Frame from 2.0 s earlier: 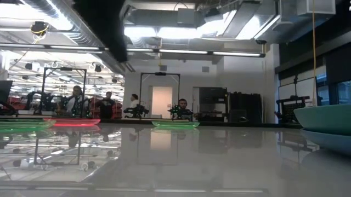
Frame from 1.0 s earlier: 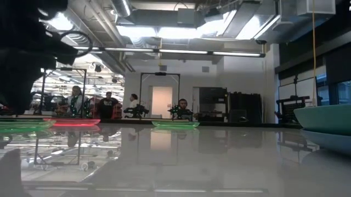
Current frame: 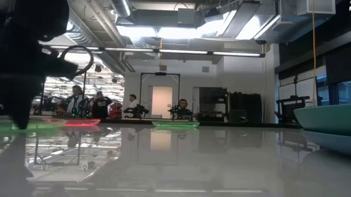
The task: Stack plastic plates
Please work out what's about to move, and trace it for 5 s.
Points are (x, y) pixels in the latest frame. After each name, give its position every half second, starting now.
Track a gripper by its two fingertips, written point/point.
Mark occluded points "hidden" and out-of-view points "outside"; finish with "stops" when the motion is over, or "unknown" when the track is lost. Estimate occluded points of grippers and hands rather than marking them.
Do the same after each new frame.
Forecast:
translucent green plate: (31, 124) (116, 92) (195, 58) hidden hidden hidden hidden hidden hidden hidden (312, 117)
robot's left gripper: (23, 129)/(23, 129) (117, 74)/(117, 74) (186, 28)/(186, 28) outside outside (310, 19)/(320, 13) (201, 29)/(200, 20) (136, 58)/(125, 50) (77, 44)/(60, 33) (77, 43)/(59, 31) (84, 45)/(69, 35)
robot's right gripper: outside outside outside outside outside outside (277, 52)/(275, 62) (288, 99)/(291, 102) (324, 131)/(331, 127) (330, 141)/(330, 140) (320, 115)/(320, 115)

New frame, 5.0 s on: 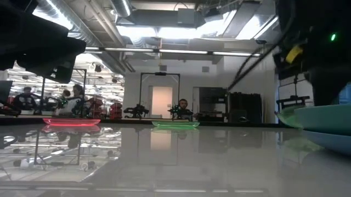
translucent green plate: (312, 117) (327, 67) (346, 86) hidden hidden hidden hidden hidden hidden hidden hidden
translucent red plate: (72, 122) (72, 122) (72, 122) (72, 122) (72, 122) (72, 122) (71, 121) (72, 121) (84, 116) (115, 102) (146, 88)
robot's left gripper: (84, 45)/(69, 35) (108, 44)/(98, 36) (156, 36)/(155, 28) (196, 88)/(200, 81) (137, 88)/(141, 89) (92, 114)/(97, 117) (87, 115)/(92, 119) (81, 122)/(85, 126) (82, 123)/(84, 124) (94, 123)/(94, 123) (135, 93)/(135, 93)
robot's right gripper: (320, 115)/(320, 115) outside outside outside outside outside outside outside outside outside outside

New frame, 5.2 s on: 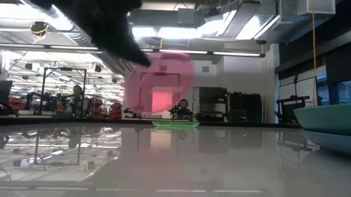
translucent red plate: (159, 83) (221, 89) (283, 95) (346, 101) hidden hidden hidden hidden hidden hidden hidden
robot's left gripper: (150, 68)/(150, 68) (236, 15)/(236, 14) outside outside outside outside (263, 61)/(260, 58) (186, 81)/(187, 82) (176, 114)/(177, 116) (173, 128)/(173, 131) (180, 124)/(180, 124)
robot's right gripper: outside outside outside outside outside outside outside (325, 52)/(322, 47) (308, 73)/(309, 69) (308, 79)/(308, 75) (311, 82)/(309, 77)

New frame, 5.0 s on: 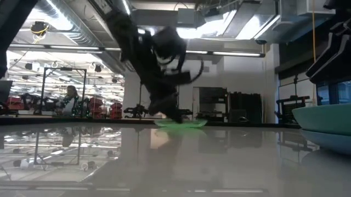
translucent green plate: (180, 123) (215, 95) (226, 82) (230, 78) (262, 67) (307, 47) hidden hidden hidden hidden hidden
robot's left gripper: (180, 124)/(180, 124) (206, 86)/(206, 86) (213, 66)/(213, 66) (215, 63)/(215, 63) (190, 34)/(185, 33) outside outside outside (185, 52)/(180, 49) (141, 66)/(140, 65) (110, 68)/(110, 68)
robot's right gripper: (311, 82)/(309, 77) (290, 66)/(276, 61) (258, 66)/(246, 64) (256, 70)/(255, 69) (264, 52)/(264, 52) outside outside outside (287, 78)/(275, 80) (254, 76)/(252, 77) (254, 60)/(254, 60)

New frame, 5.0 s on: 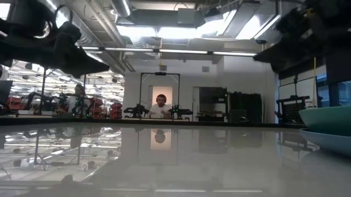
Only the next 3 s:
robot's left gripper: (110, 68)/(110, 68) (99, 60)/(99, 60) (95, 51)/(95, 51) stops
robot's right gripper: (254, 60)/(254, 60) (268, 62)/(268, 63) (272, 68)/(272, 69) stops

